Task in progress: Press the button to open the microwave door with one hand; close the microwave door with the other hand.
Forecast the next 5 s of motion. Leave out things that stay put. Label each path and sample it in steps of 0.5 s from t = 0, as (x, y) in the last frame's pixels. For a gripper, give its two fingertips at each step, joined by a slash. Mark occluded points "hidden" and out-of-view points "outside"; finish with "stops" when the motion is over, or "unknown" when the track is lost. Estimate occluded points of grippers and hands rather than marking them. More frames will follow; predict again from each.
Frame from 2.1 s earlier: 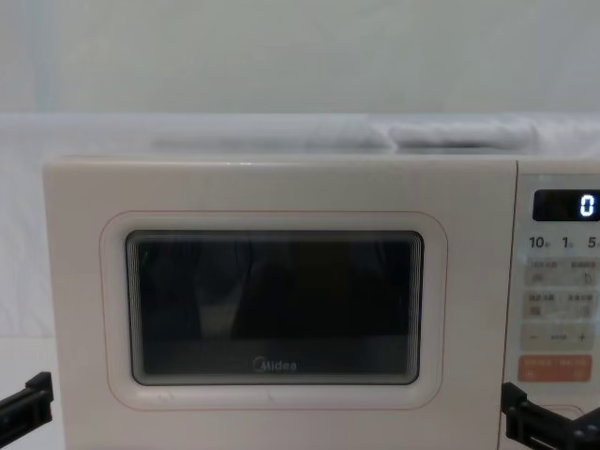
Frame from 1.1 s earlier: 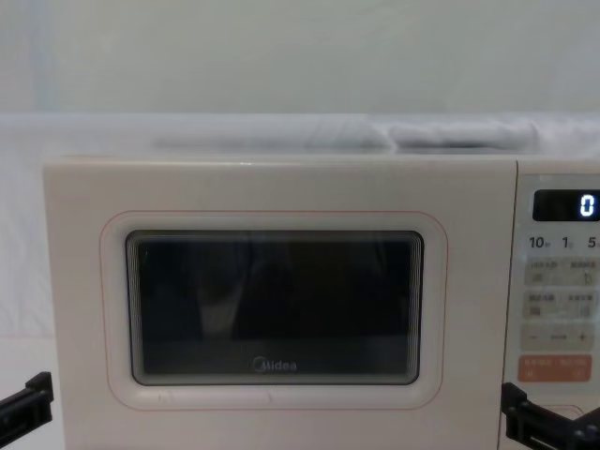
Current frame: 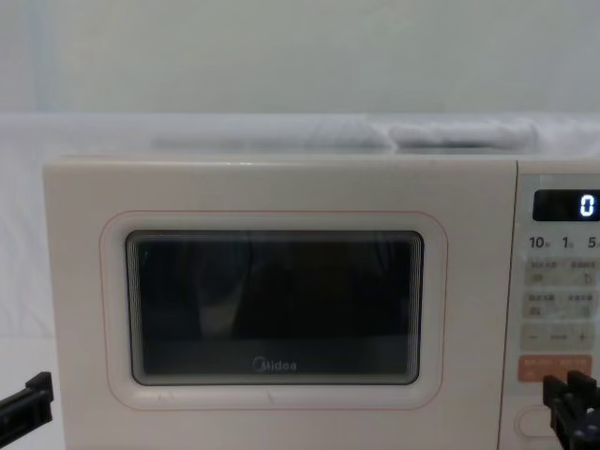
right gripper: (549, 387)/(574, 382) (558, 387)/(571, 385) (561, 387)/(571, 385) (561, 387)/(571, 385) (561, 387)/(571, 385) (556, 388)/(566, 387) (550, 397)/(561, 396) (546, 411)/(557, 410) (543, 425)/(553, 424) stops

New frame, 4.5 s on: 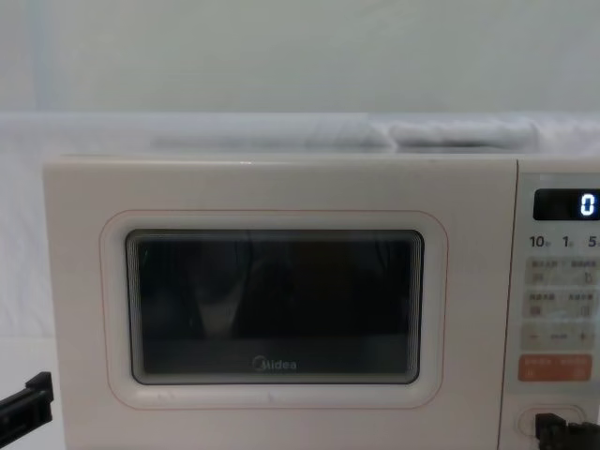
cream microwave door with window: (280, 307) (280, 307) (280, 307) (287, 315) (235, 327) (137, 326) (39, 322) stops

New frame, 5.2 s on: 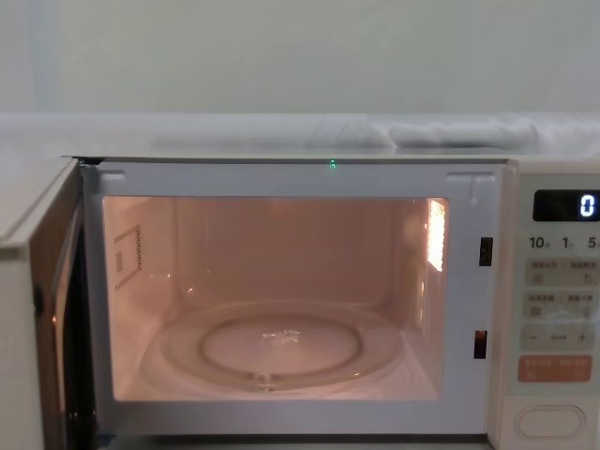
cream microwave door with window: (39, 322) (39, 322) (39, 322) (39, 322) (39, 322) (39, 322) (39, 322) (39, 322) (39, 322) (39, 322) (156, 326)
left gripper: (0, 386)/(46, 385) outside outside outside outside outside outside outside outside outside (100, 244)/(109, 249)

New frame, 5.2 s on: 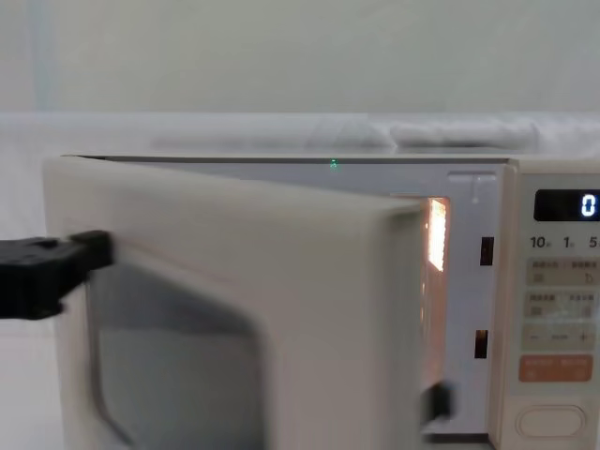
cream microwave door with window: (234, 328) (290, 322) (294, 317) (294, 314) (290, 310) (285, 307) stops
left gripper: (100, 244)/(109, 249) (294, 214)/(303, 219) (399, 217)/(409, 222) (409, 207)/(417, 211) (412, 189)/(421, 192) (411, 170)/(420, 173) (407, 171)/(416, 173) (401, 169)/(411, 172) (450, 143)/(459, 145) (336, 148)/(345, 151) (172, 221)/(181, 224)

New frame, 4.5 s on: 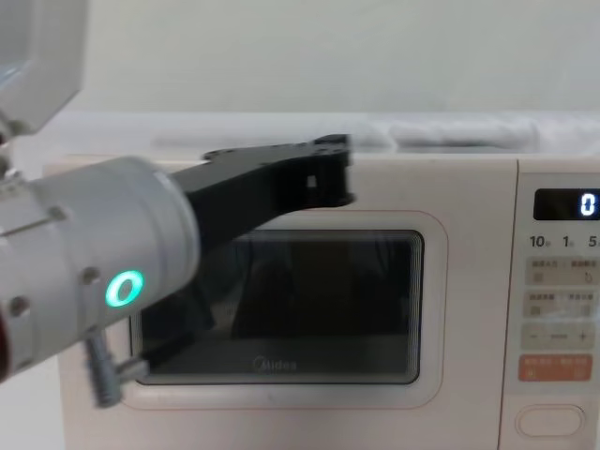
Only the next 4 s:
left gripper: (336, 148)/(345, 151) (172, 221)/(181, 224) (32, 291)/(40, 295) (0, 343)/(0, 346) outside outside outside (0, 406)/(11, 406) (0, 407)/(26, 406)

